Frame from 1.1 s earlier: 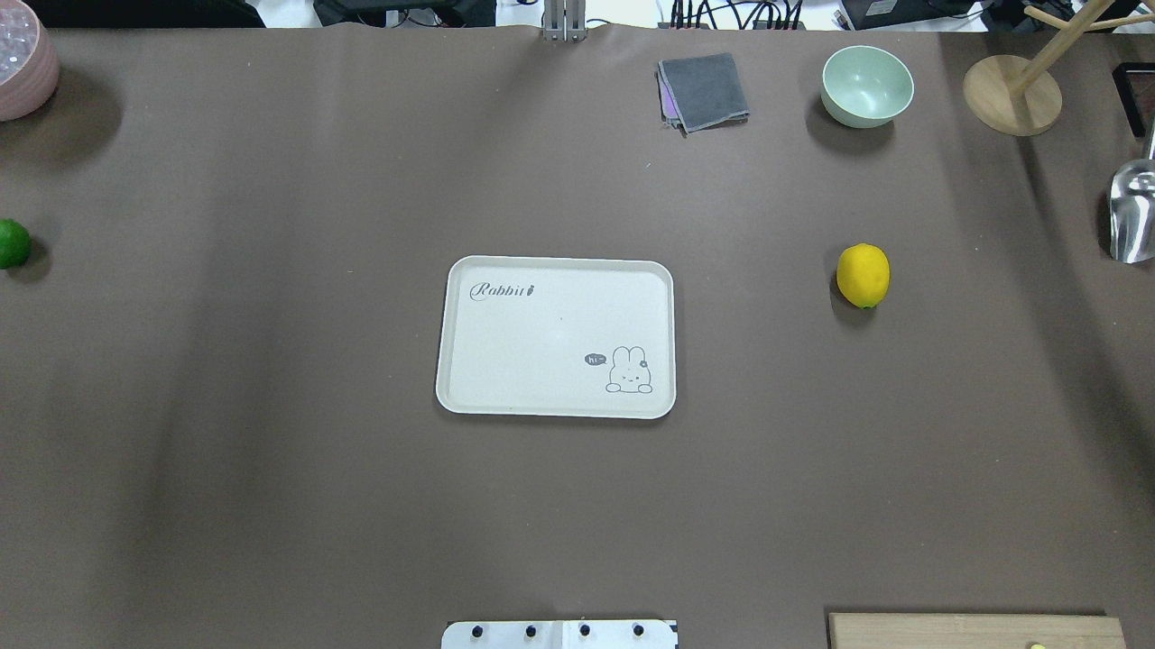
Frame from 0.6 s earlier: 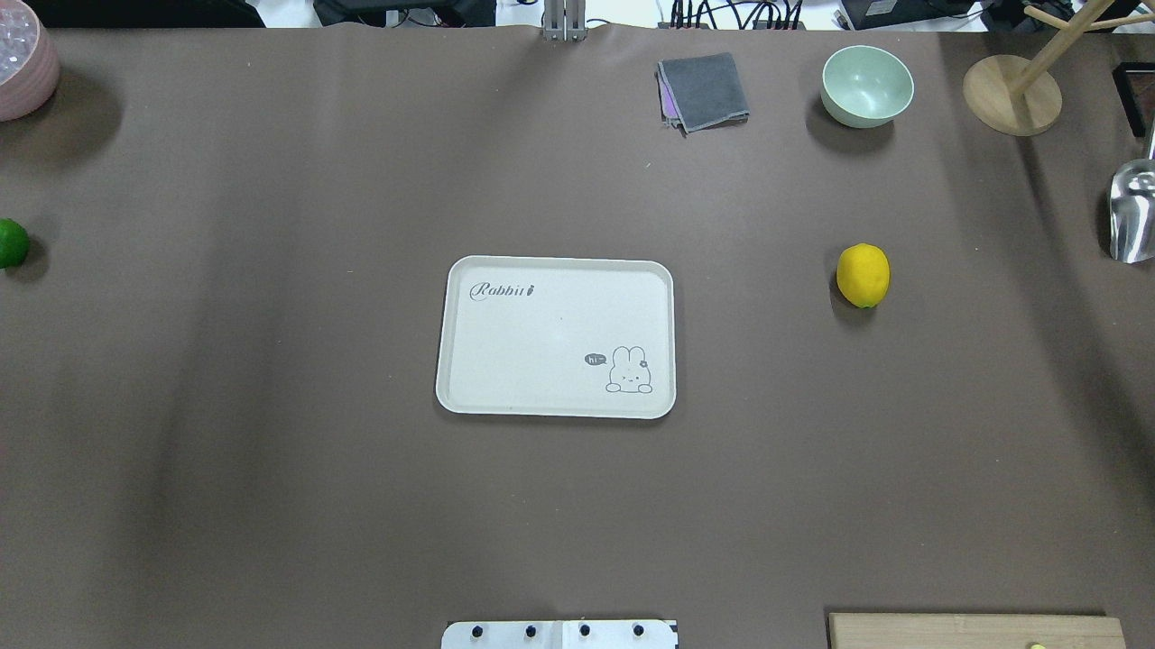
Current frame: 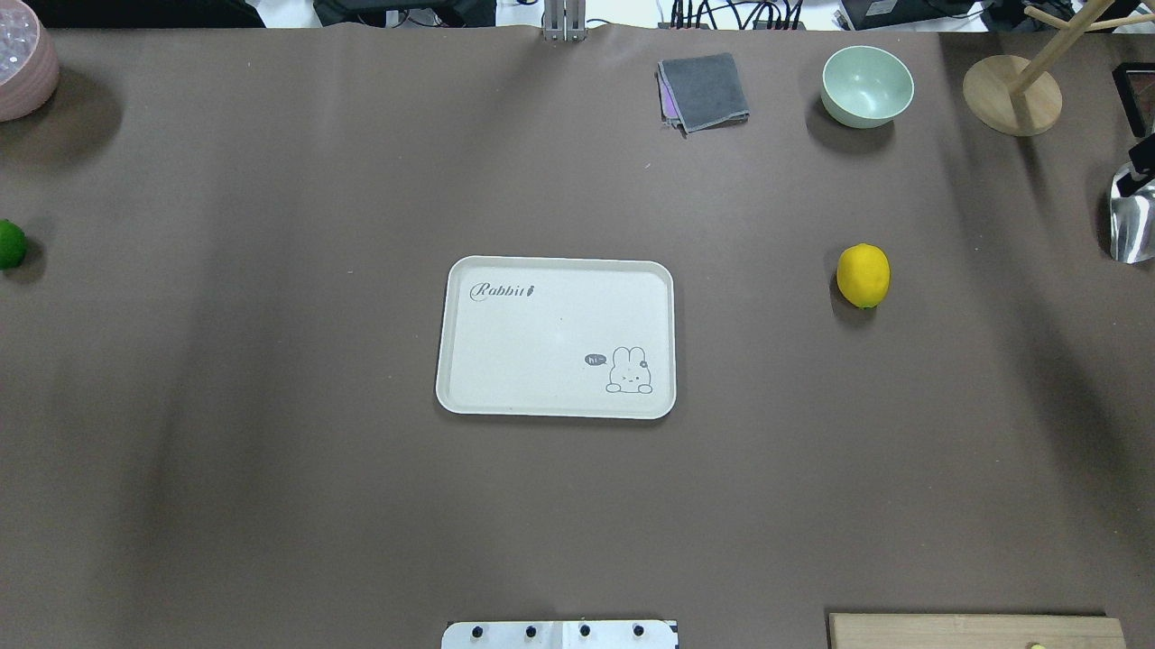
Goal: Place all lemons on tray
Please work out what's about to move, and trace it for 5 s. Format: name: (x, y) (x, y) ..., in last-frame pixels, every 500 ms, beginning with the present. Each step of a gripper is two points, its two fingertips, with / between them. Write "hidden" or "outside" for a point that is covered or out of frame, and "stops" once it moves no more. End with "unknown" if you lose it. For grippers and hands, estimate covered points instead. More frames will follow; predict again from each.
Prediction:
yellow lemon: (863, 276) (863, 276) (863, 276) (863, 276) (864, 276) (867, 276) (852, 265) (813, 247) (716, 261) (687, 281) (658, 301)
green lime: (4, 243) (4, 243) (4, 243) (4, 243) (4, 243) (4, 243) (4, 243) (4, 243) (4, 243) (12, 230) (20, 217)
robot's left gripper: outside outside outside outside outside outside/(2, 211) outside/(11, 217) outside/(27, 226) outside/(41, 237) (1, 236)/(37, 241) (11, 225)/(44, 229)
robot's right gripper: (1125, 193)/outside (982, 194)/(1051, 199) (887, 216)/(952, 217) (856, 245)/(918, 245) (840, 257)/(900, 255) (841, 272)/(896, 268) (844, 269)/(884, 267) (792, 241)/(832, 245) (697, 257)/(739, 261) (646, 290)/(688, 291) (626, 301)/(668, 302)

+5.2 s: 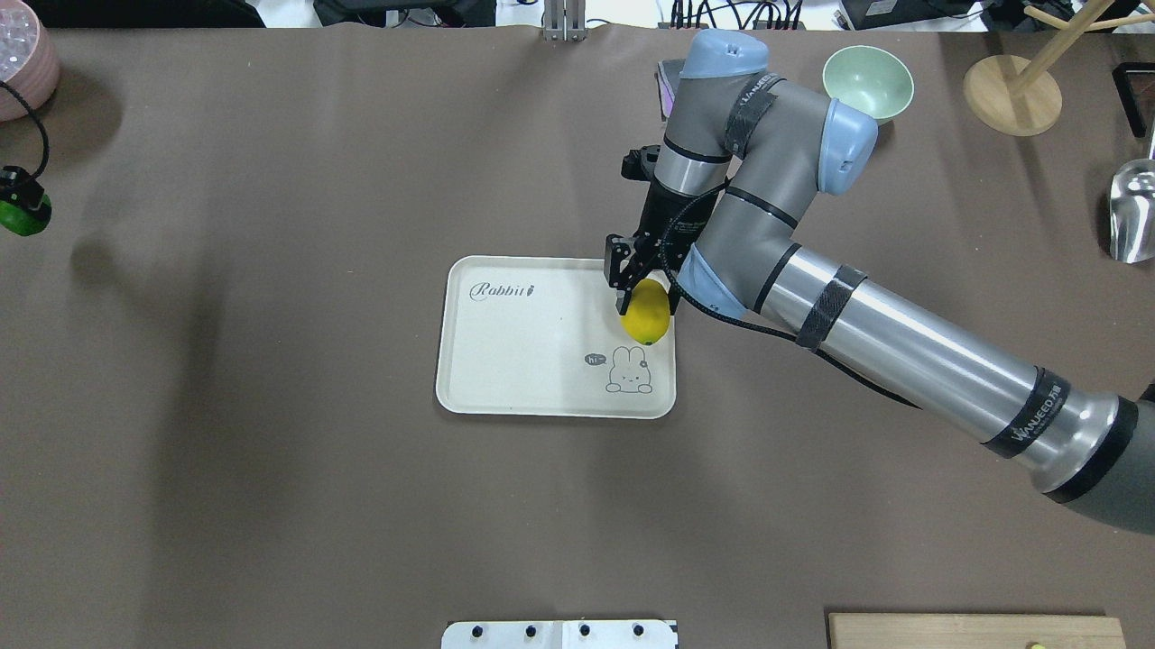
green lime: (23, 211) (75, 173) (148, 170) (273, 196) (418, 247) (485, 291) (519, 315) (546, 326) (514, 320) (502, 320) (504, 318)
robot's left gripper: (25, 205)/(59, 209) (70, 167)/(104, 170) (138, 163)/(170, 165) (265, 189)/(293, 188) (423, 249)/(453, 242) (486, 295)/(517, 291) (478, 305)/(519, 302) (392, 229)/(447, 219) (227, 135)/(288, 145) (27, 114)/(105, 132) outside
robot's right gripper: (625, 307)/(668, 307) (623, 288)/(684, 290) (701, 211)/(760, 220) (821, 238)/(873, 248) (947, 294)/(999, 295) (1103, 253)/outside outside outside outside outside outside

